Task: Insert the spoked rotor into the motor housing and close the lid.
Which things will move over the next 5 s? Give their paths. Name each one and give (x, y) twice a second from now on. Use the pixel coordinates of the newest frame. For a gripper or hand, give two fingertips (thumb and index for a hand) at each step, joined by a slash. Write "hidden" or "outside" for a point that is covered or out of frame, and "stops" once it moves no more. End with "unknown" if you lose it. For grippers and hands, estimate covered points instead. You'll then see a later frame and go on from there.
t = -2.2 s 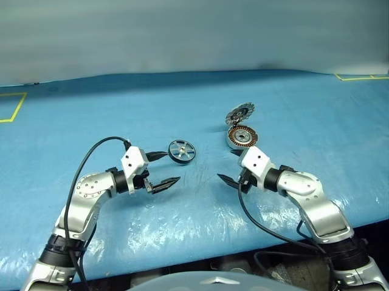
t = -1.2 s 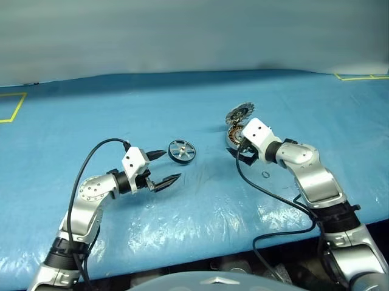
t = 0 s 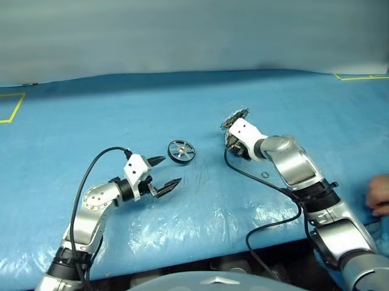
motor housing with lid: (239, 130) (219, 147) (211, 154) (219, 154) (223, 154) (223, 154) (222, 154) (221, 155) (221, 154) (185, 154) (138, 154)
left gripper: (166, 158)/(182, 178) (168, 158)/(183, 179) (167, 159)/(183, 180) (168, 160)/(183, 181) (169, 162)/(184, 183) (169, 164)/(184, 186) (171, 167)/(186, 189) (175, 167)/(190, 191) stops
right gripper: (229, 147)/(239, 136) (211, 165)/(218, 153) (203, 173)/(210, 160) (210, 173)/(218, 160) (214, 174)/(222, 161) (213, 175)/(223, 160) (208, 180)/(223, 163) (230, 171)/(251, 160) (244, 164)/(265, 157) (241, 165)/(262, 157) (237, 165)/(258, 156)
human hand: (373, 213)/(369, 205) (363, 217)/(361, 207) (363, 220)/(363, 210) (365, 222)/(364, 212) (365, 222)/(364, 212) (365, 221)/(363, 211) (362, 218)/(360, 208) (300, 174)/(297, 171) (244, 149)/(237, 146) (198, 149)/(189, 142) (161, 140)/(154, 137)

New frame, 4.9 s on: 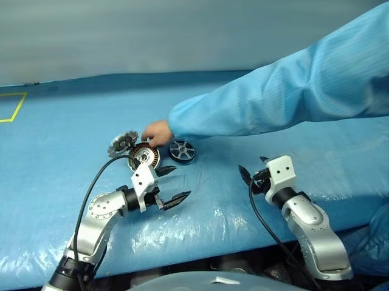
motor housing with lid: (137, 153) (141, 155) (141, 154) (140, 154) (140, 154) (139, 154) (137, 154) (141, 156) (152, 162) (163, 168) (182, 173)
left gripper: (177, 167)/(191, 191) (170, 163)/(183, 188) (148, 143)/(156, 173) (145, 158)/(145, 180) (146, 161)/(147, 184) (145, 159)/(144, 183) (143, 159)/(141, 185) (146, 165)/(144, 186) (157, 169)/(151, 185) (167, 174)/(158, 184) (186, 180)/(176, 189)
right gripper: (238, 165)/(260, 156) (232, 165)/(252, 156) (221, 169)/(240, 158) (205, 174)/(223, 160) (205, 176)/(223, 162) (203, 179)/(221, 164) (202, 181)/(219, 166) (202, 181)/(219, 167) (202, 181)/(219, 166) (203, 180)/(220, 166) (210, 179)/(228, 165)
human hand: (151, 145)/(143, 140) (227, 139)/(219, 135) (374, 194)/(348, 169) outside outside outside outside outside outside outside outside

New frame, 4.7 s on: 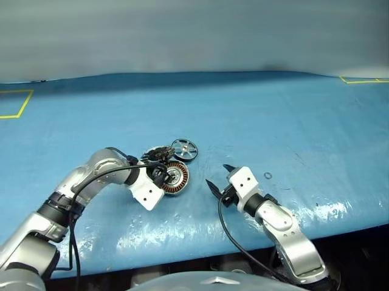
motor housing with lid: (168, 170) (191, 174) (194, 170) (196, 170) (201, 167) (202, 165) (201, 165) stops
left gripper: (173, 177)/(163, 187) (194, 181)/(184, 190) (195, 176)/(185, 185) (198, 175)/(187, 184) (202, 173)/(192, 183) (202, 167)/(190, 182) (192, 160)/(189, 186) (196, 165)/(204, 195) (205, 169)/(215, 198) (203, 168)/(212, 197) (196, 167)/(206, 196)
right gripper: (205, 179)/(222, 164) (213, 179)/(231, 165) (211, 187)/(227, 172) (209, 189)/(226, 174) (207, 190)/(224, 175) (209, 188)/(226, 173) (222, 172)/(242, 162) (239, 162)/(261, 159) (248, 168)/(267, 167) (251, 172)/(265, 172) (241, 170)/(252, 169)

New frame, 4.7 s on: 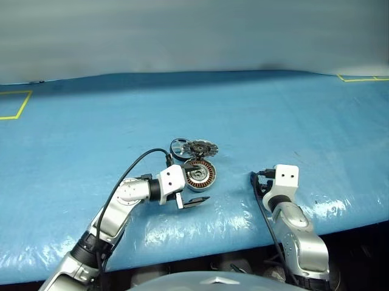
small metal washer: hidden hidden (220, 163) (202, 164) (197, 172) stops
left gripper: (201, 168)/(210, 197) (193, 166)/(202, 195) (185, 164)/(194, 193) (177, 166)/(188, 193) (177, 170)/(189, 196) stops
right gripper: (252, 172)/(264, 172) (234, 168)/(244, 166) (217, 164)/(224, 160) (199, 165)/(205, 160) (194, 173)/(199, 168) (193, 173)/(198, 168) (193, 173)/(198, 167) (192, 173)/(197, 167) (191, 172)/(195, 168) stops

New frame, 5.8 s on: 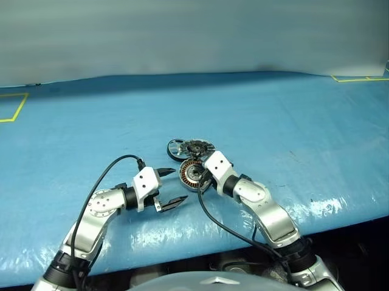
left gripper: (176, 170)/(188, 196) (171, 166)/(184, 191) (161, 149)/(177, 171) (154, 128)/(168, 150) (170, 121)/(176, 144) (184, 126)/(182, 148) (187, 133)/(181, 156) (183, 136)/(177, 158) (184, 131)/(180, 149) (182, 141)/(178, 160) (184, 150)/(180, 161)
right gripper: (192, 171)/(194, 165) (189, 170)/(192, 166) (191, 170)/(193, 167) (200, 176)/(202, 173) (201, 185)/(203, 182) (207, 180)/(209, 177) (204, 178)/(207, 175) (204, 176)/(207, 173) (203, 178)/(205, 175) stops

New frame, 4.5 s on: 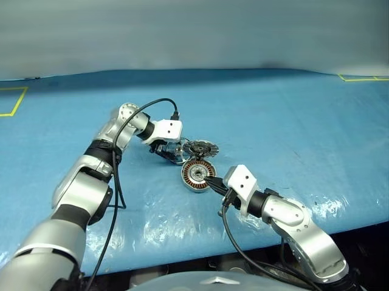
spoked rotor: (180, 152) (179, 152) (168, 160) (158, 168) (166, 179) (186, 174) (196, 169) (197, 169) (202, 170) (202, 172) (201, 173)
left gripper: (182, 141)/(178, 160) (184, 150)/(180, 161) (171, 156)/(169, 167) (158, 162)/(158, 173) (163, 172)/(164, 184) (183, 168)/(185, 180) (192, 162)/(194, 174) (193, 162)/(196, 175) (192, 162)/(196, 181) (193, 162)/(197, 184) (196, 161)/(198, 186)
right gripper: (204, 179)/(206, 176) (205, 179)/(207, 177) (204, 180)/(205, 178) (202, 180)/(204, 178) (205, 182)/(207, 179) (216, 188)/(218, 186) (222, 192)/(224, 189) (220, 189)/(222, 186) (220, 188)/(223, 185) (220, 186)/(222, 183) (219, 184)/(222, 181)

